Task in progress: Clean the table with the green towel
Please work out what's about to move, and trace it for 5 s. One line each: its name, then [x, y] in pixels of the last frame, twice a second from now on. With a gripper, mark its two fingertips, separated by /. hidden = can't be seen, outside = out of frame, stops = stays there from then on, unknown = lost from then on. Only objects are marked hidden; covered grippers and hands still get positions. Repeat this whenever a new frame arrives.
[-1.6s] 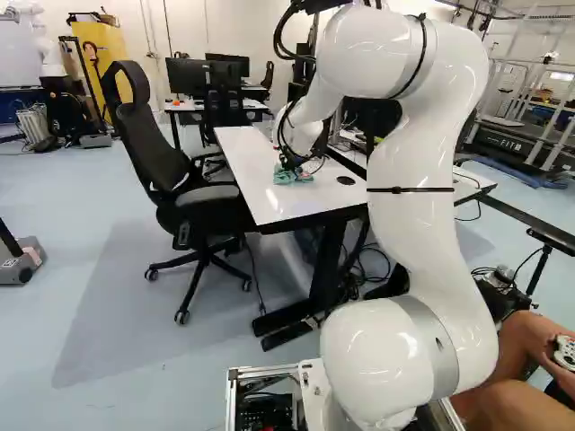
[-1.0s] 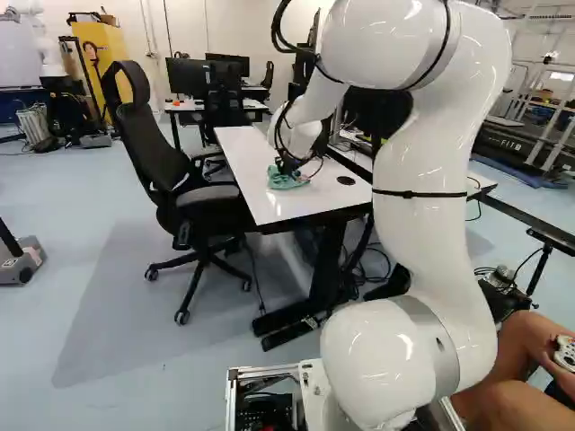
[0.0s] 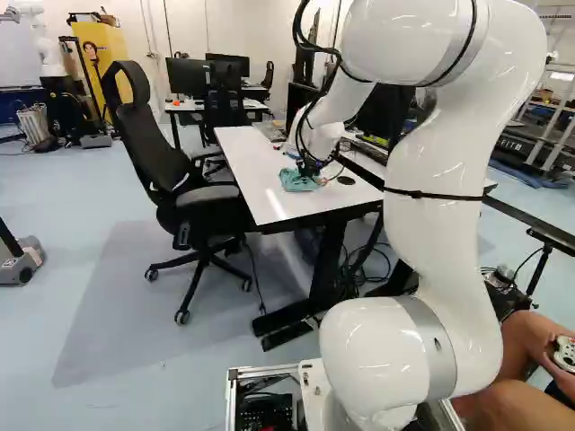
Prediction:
green towel: [300, 181] [301, 178] [303, 175] [293, 172] [282, 172] [279, 176] [285, 180] [295, 180] [306, 180] stops
robot's right gripper: [303, 178]/[305, 178] [308, 175]/[310, 175] [300, 170]/[302, 171] [290, 168]/[291, 168] [280, 169]/[281, 169] [278, 173]/[279, 173] [287, 176]/[288, 176] [298, 177]/[300, 177] [309, 177]/[311, 177] stops

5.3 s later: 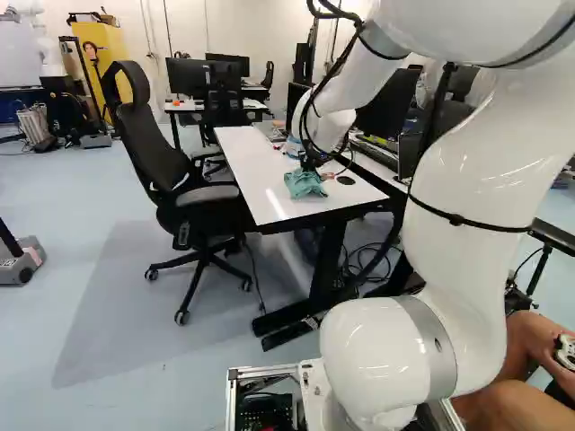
green towel: [305, 184] [301, 186] [301, 186] [308, 185] [320, 184] [331, 181] [341, 181] [347, 181] [347, 183] stops
robot's right gripper: [304, 173]/[306, 173] [300, 173]/[302, 173] [300, 173]/[302, 173] [309, 173]/[311, 173] [321, 170]/[323, 171] [331, 169]/[333, 169] [343, 168]/[345, 169] [348, 168]/[350, 169] [339, 167]/[359, 169] [334, 164]/[366, 169] [334, 164]/[366, 169]

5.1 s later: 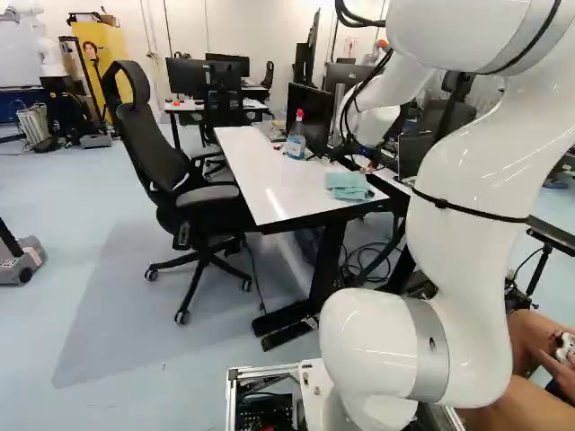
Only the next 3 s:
robot's right gripper: [333, 164]/[366, 169] [330, 165]/[363, 170] [324, 168]/[357, 172] [314, 174]/[349, 177] [305, 182]/[341, 184] [299, 190]/[336, 190] [296, 195]/[334, 195]

